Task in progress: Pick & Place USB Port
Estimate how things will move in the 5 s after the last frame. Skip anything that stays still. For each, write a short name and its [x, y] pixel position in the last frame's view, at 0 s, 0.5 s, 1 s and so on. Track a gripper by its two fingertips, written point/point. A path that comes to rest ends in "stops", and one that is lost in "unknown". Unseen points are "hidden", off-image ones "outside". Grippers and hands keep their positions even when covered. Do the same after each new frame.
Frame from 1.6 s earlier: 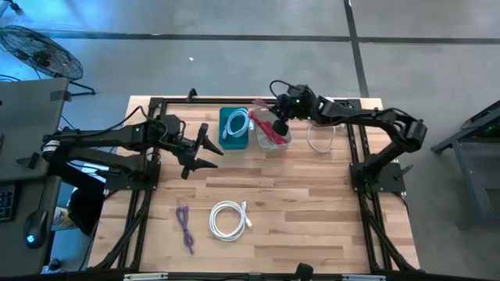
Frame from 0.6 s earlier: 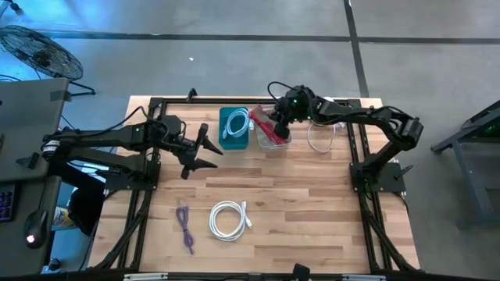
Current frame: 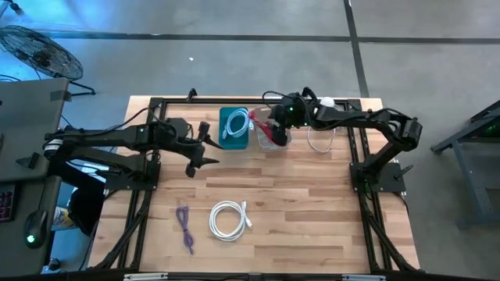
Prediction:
white coiled cable: [230, 221] [230, 221] [230, 221] [230, 221] [230, 221] [230, 221] [230, 221] [230, 221] [225, 222] [225, 211] [232, 191]
robot's left gripper: [223, 149]/[219, 161] [215, 166]/[208, 176] [211, 186]/[204, 192] [213, 183]/[207, 190] [215, 191]/[209, 198] [222, 199]/[215, 210] [223, 201]/[218, 212] [224, 202]/[220, 213] [223, 205]/[223, 206] [234, 196]/[233, 197] [236, 158]/[236, 159]
robot's right gripper: [266, 127]/[268, 118] [264, 140]/[264, 131] [260, 166]/[259, 158] [262, 192]/[260, 183] [263, 197]/[261, 188] [266, 206]/[263, 197] [267, 208]/[264, 199] [267, 209]/[264, 201] [267, 209]/[264, 201] [266, 206]/[264, 198] [263, 193]/[262, 185]

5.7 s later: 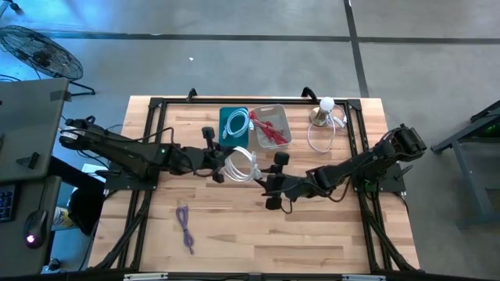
robot's left gripper: [236, 146]/[236, 147] [235, 140]/[235, 141] [235, 141]/[235, 141] [236, 142]/[236, 142] [237, 145]/[237, 145] [240, 152]/[240, 156] [233, 158]/[232, 167] stops
robot's right gripper: [255, 179]/[256, 171] [255, 183]/[256, 176] [259, 172]/[261, 165] [248, 177]/[249, 169] [247, 178]/[247, 177] [249, 177]/[249, 176] [250, 177]/[250, 176] [250, 179]/[250, 179] stops

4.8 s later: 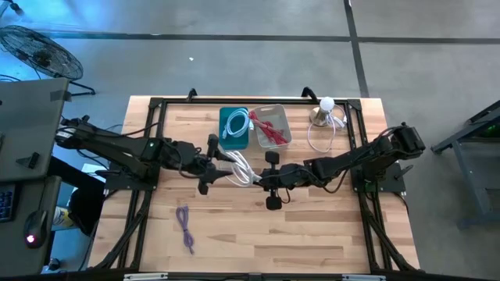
white coiled cable: [239, 168] [240, 169] [241, 170] [242, 171] [242, 171] [242, 172] [243, 171] [244, 170] [241, 160] [235, 143] [229, 126]
robot's left gripper: [235, 161]/[233, 172] [237, 163]/[234, 173] [241, 161]/[238, 170] [237, 166]/[234, 174] [235, 159]/[233, 167] [242, 154]/[239, 162] [244, 153]/[244, 155] [242, 154]/[242, 154] [239, 146]/[239, 147] [227, 132]/[227, 132] [226, 110]/[226, 111]
robot's right gripper: [250, 182]/[250, 181] [250, 182]/[250, 182] [251, 183]/[251, 183] [251, 183]/[251, 183] [250, 185]/[250, 184] [250, 185]/[250, 185] [251, 185]/[251, 185] [251, 191]/[250, 185] [250, 186]/[250, 172] [265, 189]/[266, 176] [274, 193]/[274, 181]

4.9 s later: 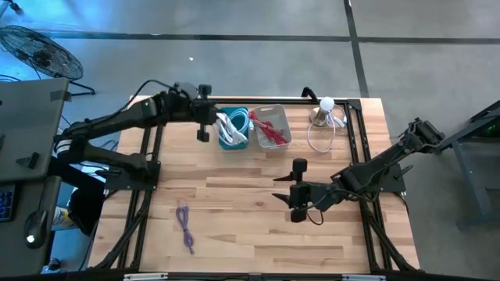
robot's left gripper: [226, 114]/[226, 114] [225, 109]/[225, 110] [226, 113]/[226, 113] [233, 117]/[233, 117] [229, 114]/[229, 114] [228, 116]/[229, 120] [231, 112]/[232, 121] [219, 122]/[218, 134] [194, 154]/[190, 166] [188, 182]/[182, 192] [184, 194]/[180, 204]

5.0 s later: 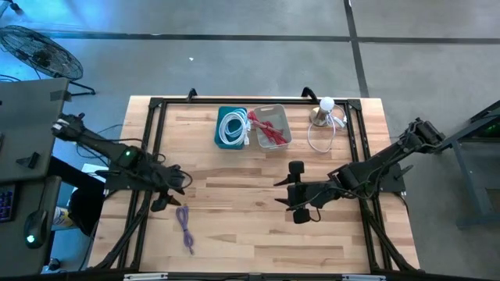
robot's left gripper: [184, 194]/[180, 204] [178, 203]/[176, 214] [179, 213]/[176, 223] [184, 208]/[182, 217] [185, 211]/[184, 212] [184, 213]/[184, 214] [185, 216]/[184, 218] [186, 217]/[185, 219] [185, 210]/[182, 222] [178, 220]/[168, 228] [196, 213]/[188, 220]

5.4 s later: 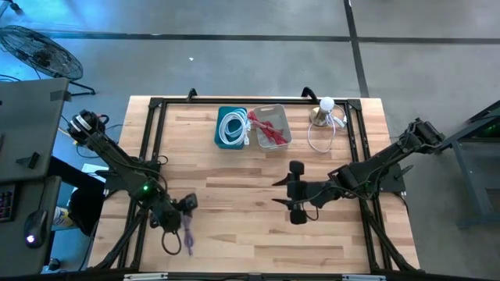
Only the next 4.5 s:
purple cable bundle: [187, 230] [187, 230] [187, 230] [187, 230] [190, 228] [197, 223] [204, 218] [212, 203] [218, 185] [228, 170]
robot's left gripper: [191, 216]/[182, 220] [188, 214]/[178, 217] [188, 215]/[178, 217] [192, 217]/[182, 219] [192, 219]/[182, 220] [188, 217]/[183, 217] [199, 208]/[199, 208] [210, 193]/[210, 193] [210, 176]/[210, 176] [227, 164]/[227, 165]
robot's right gripper: [273, 199]/[273, 187] [268, 191]/[269, 179] [268, 192]/[269, 179] [267, 192]/[268, 179] [267, 193]/[268, 181] [267, 193]/[268, 181] [267, 195]/[268, 182] [270, 204]/[269, 191] [270, 201]/[267, 188] [268, 189]/[268, 176]

